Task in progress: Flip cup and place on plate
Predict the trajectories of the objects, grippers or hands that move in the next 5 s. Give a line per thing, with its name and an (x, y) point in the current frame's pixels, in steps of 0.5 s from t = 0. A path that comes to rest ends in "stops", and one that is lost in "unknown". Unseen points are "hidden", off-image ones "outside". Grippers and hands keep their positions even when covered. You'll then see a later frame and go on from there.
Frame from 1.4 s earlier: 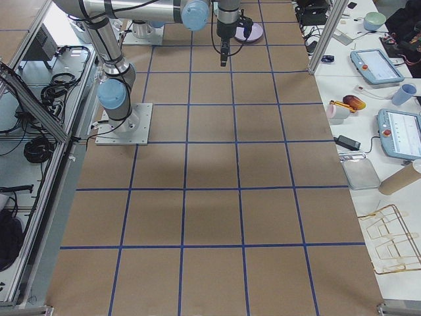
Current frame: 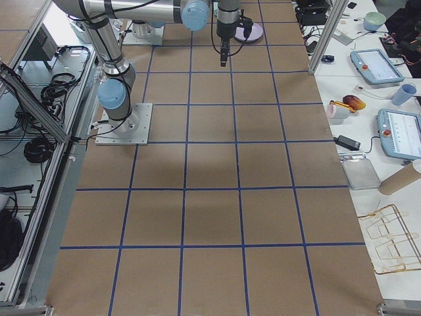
mint green cup: hidden hidden hidden hidden (248, 5) (251, 13) (253, 20) (251, 22) stops

